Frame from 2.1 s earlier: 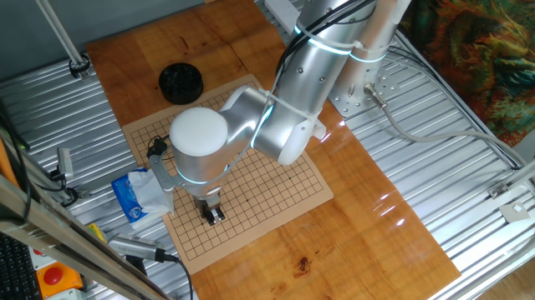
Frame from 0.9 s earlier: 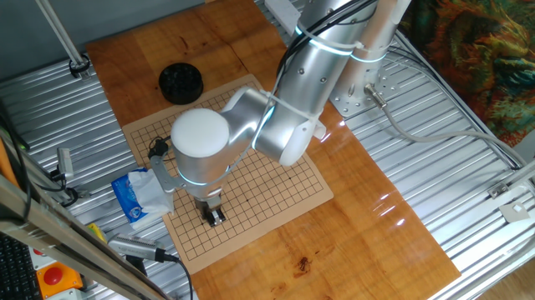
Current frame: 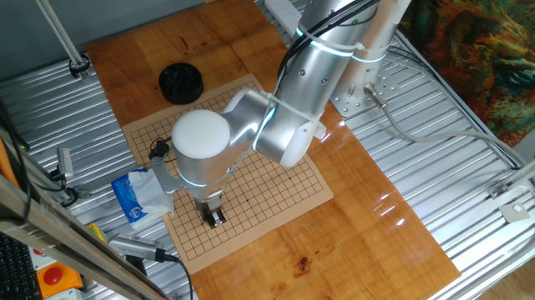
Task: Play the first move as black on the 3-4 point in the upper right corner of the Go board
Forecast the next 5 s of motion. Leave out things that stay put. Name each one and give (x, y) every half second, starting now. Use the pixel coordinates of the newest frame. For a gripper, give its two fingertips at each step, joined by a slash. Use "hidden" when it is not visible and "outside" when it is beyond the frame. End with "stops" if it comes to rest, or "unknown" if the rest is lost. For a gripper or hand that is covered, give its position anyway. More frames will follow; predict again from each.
gripper: (211, 223)/(208, 217) (211, 223)/(208, 217) (211, 223)/(208, 217) (211, 223)/(208, 217) (211, 223)/(208, 217) (211, 223)/(208, 217) (213, 226)/(206, 214) (217, 216)/(211, 205) (213, 189)/(209, 184) (210, 160)/(210, 160) (204, 155)/(204, 155)

